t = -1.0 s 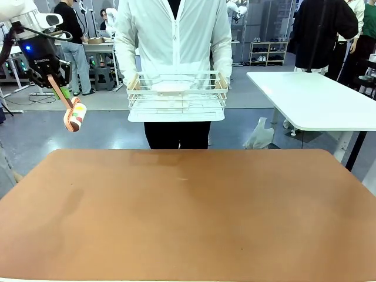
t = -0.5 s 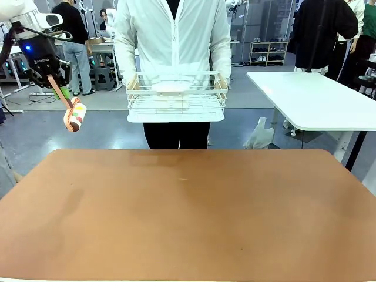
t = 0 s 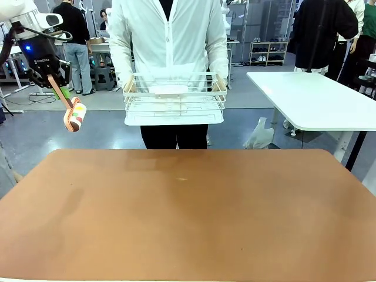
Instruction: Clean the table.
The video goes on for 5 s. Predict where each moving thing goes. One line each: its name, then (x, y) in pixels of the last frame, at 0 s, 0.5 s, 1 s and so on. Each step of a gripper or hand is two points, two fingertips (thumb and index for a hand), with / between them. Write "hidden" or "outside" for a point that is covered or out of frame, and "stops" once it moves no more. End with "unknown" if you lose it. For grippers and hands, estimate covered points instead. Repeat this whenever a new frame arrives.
white wire dish rack: (175, 100) (174, 119) (174, 148) (173, 161) stops
pink-handled lint roller: (70, 109) (70, 109) (70, 109) (70, 109) (70, 109) (70, 109) (70, 109) (70, 109) (72, 110) (76, 113) (75, 126)
human hand on the left: (132, 80)/(130, 92) (123, 100)/(126, 111) (120, 120)/(123, 133) (118, 129)/(115, 142) (119, 135)/(114, 144) (134, 127)/(134, 137) (144, 126)/(143, 136) (145, 127)/(144, 136) (142, 126)/(139, 134) (129, 125)/(123, 131) (134, 127)/(131, 134)
human hand on the right: (217, 79)/(217, 92) (221, 93)/(221, 107) (231, 117)/(231, 131) (234, 129)/(237, 144) (233, 135)/(238, 145) (222, 125)/(222, 133) (230, 129)/(233, 140) (229, 127)/(231, 136) (207, 130)/(208, 140) (200, 127)/(201, 137) (199, 127)/(200, 137)
robot's left gripper: (67, 97)/(61, 98) (67, 97)/(61, 98) (67, 97)/(61, 98) (67, 97)/(61, 98) (67, 97)/(61, 98) (67, 97)/(61, 98) (67, 97)/(61, 98) (67, 97)/(61, 98) (69, 99)/(62, 100) (73, 99)/(68, 102) (74, 109)/(69, 112)

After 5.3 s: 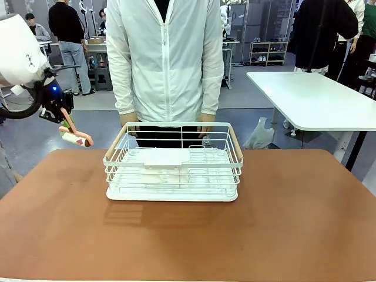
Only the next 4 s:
pink-handled lint roller: (74, 133) (76, 144) (77, 154) (77, 158) (75, 160) (75, 165) (75, 170) stops
robot's left gripper: (71, 121)/(67, 125) (73, 135)/(70, 139) (75, 144)/(72, 147) (76, 143)/(69, 152) (77, 138)/(68, 150) (70, 132)/(56, 149) stops

